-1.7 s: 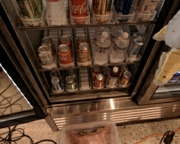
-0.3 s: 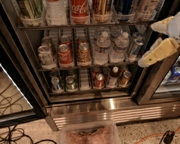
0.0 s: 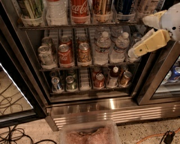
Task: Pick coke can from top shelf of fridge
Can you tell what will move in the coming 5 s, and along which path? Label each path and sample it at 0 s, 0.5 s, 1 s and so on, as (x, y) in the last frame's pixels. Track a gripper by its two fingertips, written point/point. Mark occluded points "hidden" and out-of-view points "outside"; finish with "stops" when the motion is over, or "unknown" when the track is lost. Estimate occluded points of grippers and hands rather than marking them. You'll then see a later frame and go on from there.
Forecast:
robot gripper: (130, 54)/(143, 20) (128, 53)/(143, 19) (114, 49)/(130, 16) (93, 44)/(112, 12) (71, 41)/(91, 8) (61, 39)/(85, 8) (55, 40)/(81, 8) (54, 42)/(79, 11) (56, 46)/(81, 16) (59, 44)/(84, 13) (61, 41)/(86, 11)

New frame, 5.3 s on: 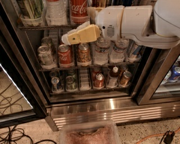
robot gripper: (63, 39)/(87, 9) (64, 33)/(85, 10) (63, 33)/(87, 8) (62, 33)/(90, 5) (60, 30)/(93, 4) (59, 27)/(96, 3) (57, 20)/(89, 1) (61, 20)/(84, 8) (66, 26)/(90, 14) (73, 25)/(96, 14) (70, 22)/(95, 11)

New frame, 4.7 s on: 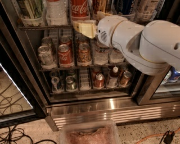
robot gripper: (73, 24)/(98, 13) (69, 21)/(94, 9) (68, 19)/(93, 7) (70, 15)/(92, 4) (69, 8)/(91, 0) (68, 8)/(90, 0) (67, 9)/(88, 0) (67, 10)/(87, 1) (69, 9)/(86, 1) stops

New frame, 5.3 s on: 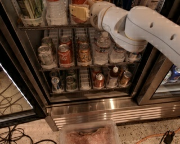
red Coca-Cola can: (80, 6) (82, 4) (84, 2) (85, 1) (87, 0) (88, 1) (88, 6) (90, 15) (91, 24) (93, 26) (94, 26)
red Coca-Cola can: hidden hidden (79, 2) (79, 3) (80, 3) (80, 4) (80, 4) (80, 6) (80, 8) stops
robot gripper: (70, 8)/(87, 0) (72, 6)/(89, 0) (74, 5)/(91, 0) (76, 4)/(93, 0) (77, 3)/(95, 0) (77, 5)/(97, 0) (77, 11)/(97, 1) (79, 21)/(99, 9) (81, 31)/(101, 18) (83, 32)/(103, 20) (83, 33)/(103, 21)

